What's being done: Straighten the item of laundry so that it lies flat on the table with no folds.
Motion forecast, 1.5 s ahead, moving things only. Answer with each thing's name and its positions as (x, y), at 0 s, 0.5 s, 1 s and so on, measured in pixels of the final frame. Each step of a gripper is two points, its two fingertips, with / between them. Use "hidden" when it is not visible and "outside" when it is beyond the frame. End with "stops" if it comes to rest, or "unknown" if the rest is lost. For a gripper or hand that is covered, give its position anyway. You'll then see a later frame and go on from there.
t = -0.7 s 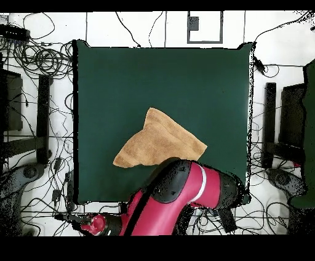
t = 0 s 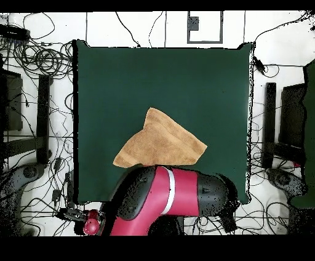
black two-finger gripper: (56, 215)/(59, 210) (64, 209)/(70, 202) (79, 201)/(89, 194) (92, 196)/(103, 189)

